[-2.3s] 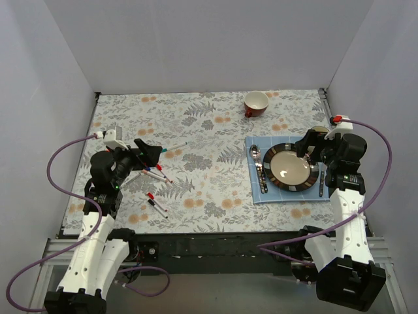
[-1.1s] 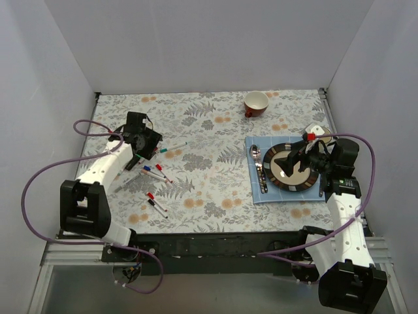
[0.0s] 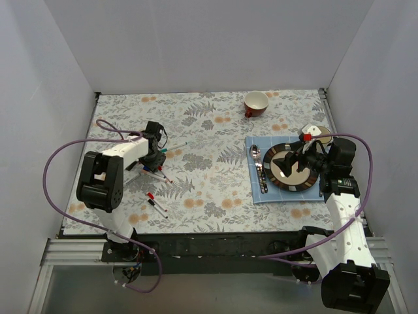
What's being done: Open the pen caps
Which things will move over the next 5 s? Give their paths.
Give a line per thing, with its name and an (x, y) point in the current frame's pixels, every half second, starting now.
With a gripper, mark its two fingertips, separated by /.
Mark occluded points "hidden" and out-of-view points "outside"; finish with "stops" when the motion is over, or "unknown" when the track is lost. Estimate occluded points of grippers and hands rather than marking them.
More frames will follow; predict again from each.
white pen with red tip: (165, 174) (167, 174) (199, 176) (228, 174) (244, 166) (248, 164) (247, 160) (246, 155) hidden (246, 173) (247, 173)
red pen cap: (159, 167) (160, 168) (196, 165) (226, 161) (240, 155) (243, 152) (241, 148) (242, 143) (196, 104) hidden (137, 118)
robot's left gripper: (156, 170)/(160, 165) (157, 168)/(159, 166) (183, 155)/(186, 153) (230, 163)/(232, 163) (241, 154)/(243, 154) (242, 153)/(244, 152) (239, 147)/(242, 147) (239, 141)/(241, 141) (195, 103)/(197, 102) (142, 107)/(143, 104) (132, 120)/(135, 116)
robot's right gripper: (273, 159)/(289, 145) (273, 159)/(289, 145) (257, 171)/(265, 155) (241, 180)/(247, 169) (240, 174)/(245, 168) (242, 171)/(243, 171) (241, 167)/(241, 167) (241, 161)/(241, 161) (238, 177)/(238, 177) (241, 178)/(241, 178) (242, 177)/(242, 177)

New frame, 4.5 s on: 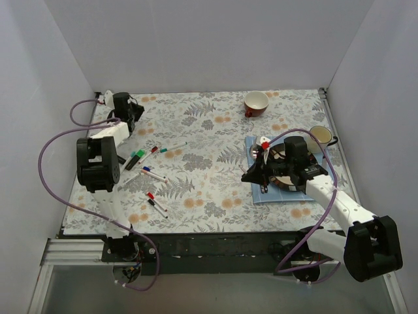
white pen with red tip: (246, 173) (247, 173) hidden hidden hidden (232, 123) stops
robot's left gripper: (140, 109)/(142, 107) (132, 120)/(135, 116) (129, 122)/(139, 109) (132, 130)/(149, 123) (137, 147)/(154, 141) (139, 148)/(156, 142) (154, 164)/(168, 155) (155, 151)/(161, 146) (158, 155)/(167, 142) (162, 156)/(168, 146) (163, 151)/(165, 146)
robot's right gripper: (241, 178)/(241, 177) (242, 177)/(242, 177) (244, 173)/(245, 173) (234, 132)/(234, 132) (231, 125)/(232, 124) (229, 128)/(234, 124) (229, 132)/(234, 125) (241, 160)/(246, 149) stops

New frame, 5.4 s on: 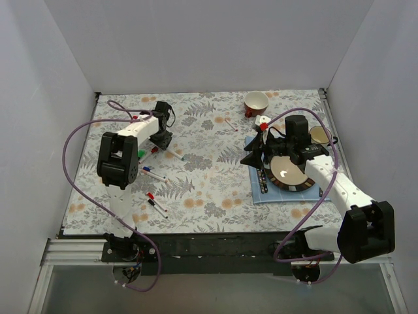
white pen with teal tip: (174, 153) (189, 157) (214, 158) (230, 162) (235, 165) (235, 167) (235, 167) (233, 165) (232, 167) (230, 170) (229, 173)
teal pen cap: hidden hidden hidden (227, 147) (231, 149) hidden hidden hidden hidden hidden (164, 95)
robot's left gripper: (164, 149)/(166, 147) (178, 152)/(181, 150) (212, 147)/(214, 146) (230, 152)/(232, 151) (231, 151)/(233, 151) (229, 151)/(234, 150) (230, 150)/(234, 149) (232, 148)/(233, 148) (224, 132)/(225, 132) (197, 97)/(199, 96) (158, 84)/(160, 82)
robot's right gripper: (240, 161)/(244, 149) (238, 164)/(240, 153) (231, 175)/(235, 166) (228, 170)/(233, 164) (230, 168)/(230, 168) (229, 170)/(229, 170) (228, 171)/(228, 171) (228, 171)/(228, 171) (224, 156)/(224, 156) (224, 165)/(224, 165) (225, 175)/(225, 175)

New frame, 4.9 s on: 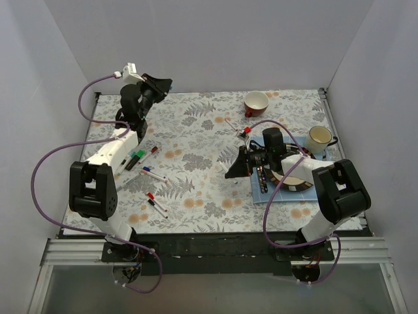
white pen with teal tip: (229, 173) (233, 172) hidden (239, 168) hidden (242, 123) (240, 126) stops
teal pen cap: (170, 88) (139, 122) (135, 122) (139, 124) (140, 125) (140, 125) (140, 125) (140, 125) (140, 125) hidden hidden
robot's left gripper: (168, 81)/(169, 79) (136, 120)/(137, 118) (131, 121)/(133, 118) (128, 123)/(135, 113) (118, 110)/(134, 101) (131, 141)/(151, 136) (130, 141)/(150, 135) (141, 148)/(153, 141) (147, 155)/(156, 148) (154, 148)/(166, 150) (152, 147)/(161, 150)
robot's right gripper: (225, 175)/(225, 175) (227, 175)/(227, 175) (228, 174)/(229, 174) (233, 170)/(233, 169) (240, 129)/(240, 129) (241, 126)/(241, 125) (240, 130)/(244, 126) (240, 135)/(243, 129) (239, 161)/(242, 153) (237, 162)/(239, 154) (237, 164)/(239, 156)

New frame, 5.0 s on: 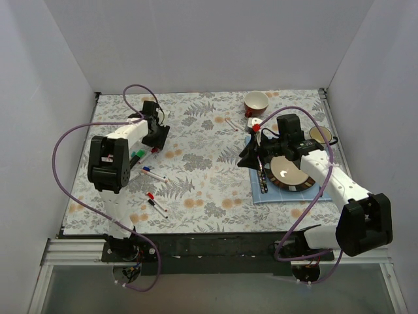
white pen with red tip: (148, 155) (148, 155) (151, 159) (188, 164) (224, 170) (229, 171) (233, 171) hidden (223, 165) (226, 179) (227, 179)
red pen cap: (154, 150) (154, 150) (157, 151) (189, 155) (220, 159) hidden hidden hidden hidden hidden hidden
white pen with blue cap: (155, 173) (155, 173) (197, 191) stops
robot's left gripper: (152, 147)/(161, 149) (152, 148)/(158, 149) (158, 149)/(160, 150) (179, 145)/(181, 144) (218, 154)/(219, 154) (226, 158)/(227, 157) (230, 156)/(235, 155) (232, 158)/(234, 158) (216, 145)/(218, 145) (165, 111)/(167, 110) (136, 122)/(137, 120)
robot's right gripper: (237, 164)/(239, 156) (237, 164)/(239, 156) (237, 164)/(238, 156) (232, 175)/(234, 164) (228, 175)/(233, 167) (227, 172)/(228, 171) (227, 170)/(227, 170) (228, 172)/(228, 172) (217, 160)/(217, 160) (221, 179)/(221, 179) (224, 179)/(224, 179)

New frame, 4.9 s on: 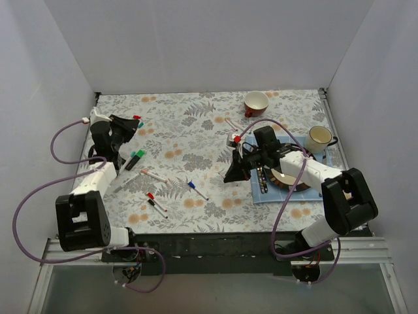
white pen with red tip: (227, 179) hidden hidden hidden hidden hidden hidden (236, 133) hidden (236, 133) (236, 133)
robot's left gripper: (137, 122)/(138, 120) (132, 129)/(134, 126) (132, 128)/(133, 126) (132, 128)/(134, 123) (129, 129)/(135, 120) (130, 119)/(141, 109) (134, 143)/(151, 135) (138, 146)/(154, 137) (143, 148)/(157, 139) (141, 151)/(159, 144) (139, 152)/(157, 145)
robot's right gripper: (223, 179)/(223, 179) (228, 176)/(228, 176) (228, 175)/(228, 175) (229, 176)/(229, 176) (229, 177)/(229, 177) (234, 150)/(234, 150) (230, 128)/(231, 128) (233, 134)/(235, 130) (215, 156)/(217, 149) (204, 196)/(207, 183) (201, 193)/(203, 187)

